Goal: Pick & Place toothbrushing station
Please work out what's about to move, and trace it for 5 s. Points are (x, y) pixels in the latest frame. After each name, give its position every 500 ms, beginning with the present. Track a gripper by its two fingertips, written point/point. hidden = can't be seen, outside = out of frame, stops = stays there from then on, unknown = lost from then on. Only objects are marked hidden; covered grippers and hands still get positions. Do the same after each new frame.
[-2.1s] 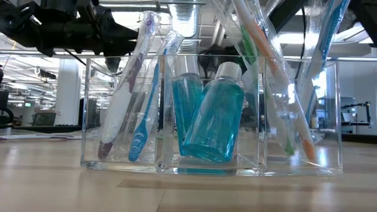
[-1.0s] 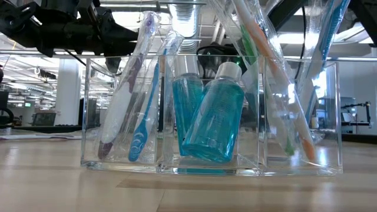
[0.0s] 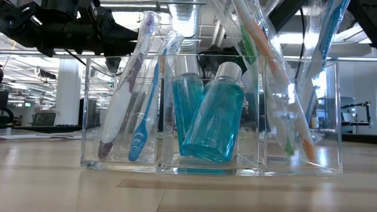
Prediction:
wrapped green and white toothbrush: hidden hidden hidden hidden (188, 56) (181, 44) (175, 31) (173, 28) stops
robot's left gripper: (144, 45)/(143, 38) (144, 45)/(143, 38) (144, 45)/(143, 38) (144, 45)/(143, 38) (144, 45)/(142, 37) (148, 28)/(146, 21) (154, 17)/(151, 10) (166, 14)/(163, 3) (167, 13)/(164, 3) (168, 7)/outside (168, 7)/(168, 6)
robot's right gripper: (201, 129)/(206, 130) (203, 133)/(204, 133) (196, 127)/(196, 127) (179, 80)/(179, 80) (163, 41)/(163, 41) (152, 4)/(152, 4) outside outside outside outside outside

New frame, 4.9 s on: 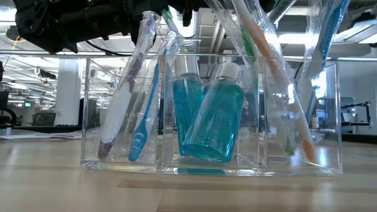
wrapped green and white toothbrush: (174, 28) (163, 34) (151, 35) (115, 16) (105, 9) (129, 12) (135, 31) (123, 35) (123, 51) (126, 62) (130, 66)
robot's left gripper: (168, 6)/(168, 4) (160, 14)/(160, 13) (154, 10)/(154, 9) outside outside outside (152, 5)/(150, 2) (141, 3)/outside (143, 27)/(141, 24) (136, 36)/(133, 34) (145, 58)/(135, 49)
robot's right gripper: outside outside/(169, 3) (190, 0)/(189, 6) stops

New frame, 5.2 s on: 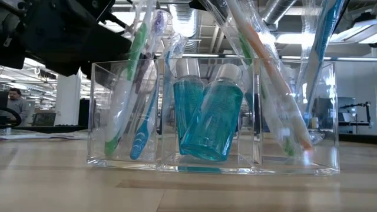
wrapped green and white toothbrush: (132, 68) (141, 70) (150, 73) (159, 75) stops
wrapped purple and white toothbrush: (46, 137) (46, 137) (46, 137) (46, 137) (46, 137) (46, 137) (46, 137) (46, 137) (46, 137) (50, 137) (86, 95)
robot's left gripper: (145, 63)/(132, 51) (148, 45)/(129, 25) (122, 55)/(115, 46) (111, 95)/(112, 93) (101, 116)/(104, 116) (98, 120)/(102, 120) (92, 127)/(97, 127) (92, 129)/(96, 128) (91, 137)/(95, 137) (93, 137)/(94, 137) (115, 110)/(115, 110)

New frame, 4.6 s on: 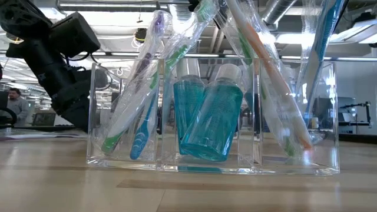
wrapped purple and white toothbrush: (51, 137) (95, 84) (128, 45) (143, 25) (154, 12) (157, 11) (160, 9) (164, 9) (169, 9) (185, 9) (208, 9)
robot's left gripper: (96, 136)/(96, 136) (124, 95)/(124, 94) (144, 13)/(144, 13) outside outside outside outside outside outside outside outside
robot's right gripper: (189, 5)/(189, 11) (190, 4)/(189, 10) outside/(187, 5) outside outside outside outside outside outside outside outside

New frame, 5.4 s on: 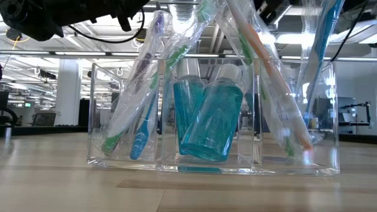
wrapped purple and white toothbrush: (227, 9) (256, 21) (268, 36) (267, 51) (266, 67) (266, 80) (268, 84) stops
robot's right gripper: outside (251, 8)/(249, 10) (265, 10)/(263, 13) (257, 57)/(255, 59) (260, 63)/(258, 65) (265, 79)/(261, 82) (274, 76)/(266, 81) (268, 73)/(261, 79) (283, 72)/(264, 86) (286, 66)/(273, 77) (266, 89)/(263, 93)

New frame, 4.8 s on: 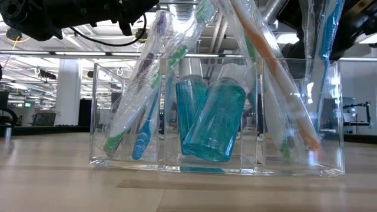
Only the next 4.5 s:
robot's left gripper: outside outside outside outside (159, 2)/outside (160, 3)/outside (160, 5)/outside stops
robot's right gripper: (284, 75)/(276, 82) (252, 103)/(252, 105) (257, 121)/(259, 121) (258, 136)/(260, 134) (255, 132)/(257, 130) (252, 142)/(254, 139) (244, 137)/(245, 133) (244, 139)/(245, 138) (248, 138)/(248, 138) (238, 107)/(238, 107)

